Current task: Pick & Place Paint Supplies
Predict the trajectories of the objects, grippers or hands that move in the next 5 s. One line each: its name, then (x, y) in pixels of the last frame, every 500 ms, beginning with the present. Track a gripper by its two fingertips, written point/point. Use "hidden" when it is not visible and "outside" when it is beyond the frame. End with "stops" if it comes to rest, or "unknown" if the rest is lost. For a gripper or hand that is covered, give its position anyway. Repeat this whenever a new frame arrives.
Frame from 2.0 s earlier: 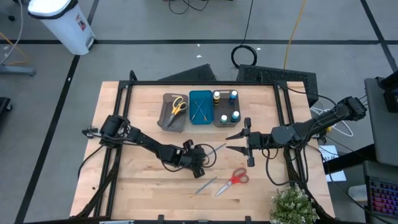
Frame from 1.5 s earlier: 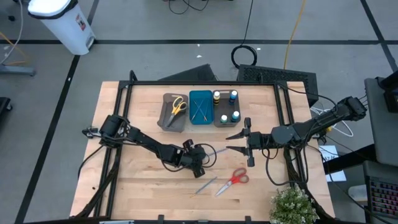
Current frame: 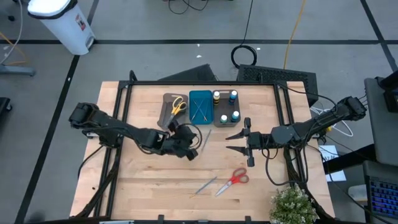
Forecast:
blue paintbrush: (205, 144) (205, 144) (206, 144) (211, 148) (209, 143) (200, 131) (196, 122) (196, 114) (197, 110) stops
robot's left gripper: (197, 134)/(197, 134) (201, 151)/(204, 155) (199, 156)/(202, 160) (197, 158)/(197, 158) (200, 156)/(200, 156) (197, 140)/(197, 140) (191, 118)/(191, 118) (194, 115)/(194, 115) (192, 112)/(196, 115) (201, 147)/(203, 155) (195, 186)/(196, 196)

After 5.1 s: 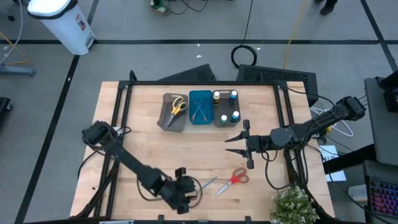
blue paintbrush: (204, 187) (204, 187) (204, 187) (204, 188) (205, 188) (203, 177) (203, 147) (198, 110) stops
robot's left gripper: (196, 187)/(197, 197) (191, 187)/(193, 196) (189, 191)/(191, 200) (185, 190)/(188, 198) (186, 193)/(186, 193) (190, 183)/(190, 183) (193, 155)/(193, 155) (194, 117)/(194, 117) (196, 116)/(196, 116) (194, 115)/(197, 116) (195, 118)/(201, 122)
robot's right gripper: (226, 149)/(225, 142) (228, 155)/(227, 148) (228, 156)/(227, 149) (228, 156)/(227, 149) (228, 156)/(227, 149) (228, 156)/(227, 149) (228, 156)/(227, 149) (229, 157)/(228, 150) (230, 159)/(228, 152) stops

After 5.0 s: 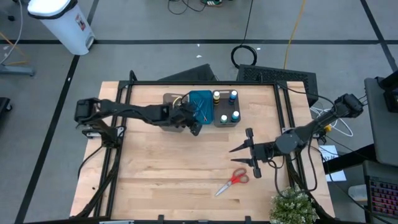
red-handled scissors: (233, 181) (233, 181) (233, 181) (233, 181) (233, 181) (233, 181) (231, 180) (218, 164) (209, 157) (205, 155) (205, 155)
robot's left gripper: (195, 118)/(201, 122) (190, 127)/(194, 135) (186, 137)/(189, 145) (175, 133)/(177, 140) (174, 133)/(177, 140) (174, 133)/(177, 140) (174, 133)/(177, 139) (184, 141)/(185, 147) (214, 154)/(216, 161) (199, 152)/(203, 159) (200, 142)/(200, 151)
robot's right gripper: (231, 160)/(230, 153) (241, 170)/(239, 163) (242, 179)/(240, 173) (240, 184)/(237, 177) (241, 185)/(237, 177) (243, 177)/(241, 171) (241, 171)/(240, 170) (227, 157)/(227, 156) (223, 151)/(223, 151) (222, 164)/(222, 161) (222, 165)/(221, 161)

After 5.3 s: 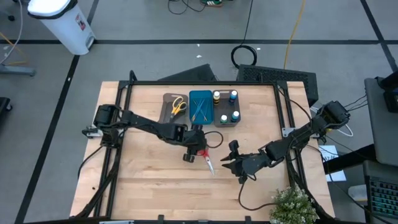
red-handled scissors: (205, 155) (208, 151) (211, 151) (207, 158) (206, 158) (206, 158) (206, 158) (204, 167) (194, 170) (188, 171) (188, 171)
robot's left gripper: (203, 141)/(201, 149) (202, 146)/(200, 152) (204, 152)/(204, 154) (209, 139)/(207, 147) (202, 142)/(200, 148) (213, 152)/(211, 158) (210, 143)/(211, 148) (206, 162)/(206, 163) (196, 164)/(196, 166) (205, 167)/(206, 168) (199, 159)/(204, 163)

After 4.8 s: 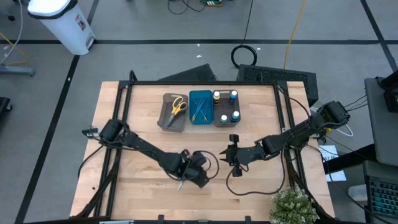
red-handled scissors: (188, 171) (188, 171) (186, 169) (184, 166) (183, 164) (182, 165) (180, 161) (175, 123) (174, 106) (175, 109) (176, 112)
robot's left gripper: (202, 165)/(204, 167) (199, 158)/(204, 163) (199, 165)/(202, 169) (196, 164)/(199, 168) (193, 165)/(195, 169) (191, 164)/(193, 167) (192, 160)/(192, 160) (186, 112)/(186, 112) (180, 96)/(181, 96) (181, 103)/(182, 103) (183, 108)/(186, 108)

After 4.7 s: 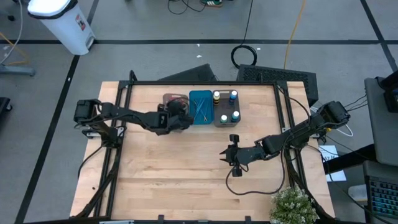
robot's left gripper: (182, 105)/(183, 106) (182, 106)/(187, 108) (185, 108)/(190, 115) (168, 120)/(169, 129) (166, 128)/(165, 137) (164, 129)/(163, 138) (164, 132)/(163, 141) (164, 129)/(164, 138) (158, 130)/(157, 141) (153, 129)/(152, 140) (154, 127)/(154, 137)
robot's right gripper: (220, 159)/(220, 154) (220, 159)/(220, 154) (221, 158)/(221, 153) (242, 144)/(242, 139) (245, 143)/(245, 139) (247, 137)/(247, 133) (254, 138)/(252, 134) (250, 135)/(249, 130) (250, 137)/(249, 133) stops

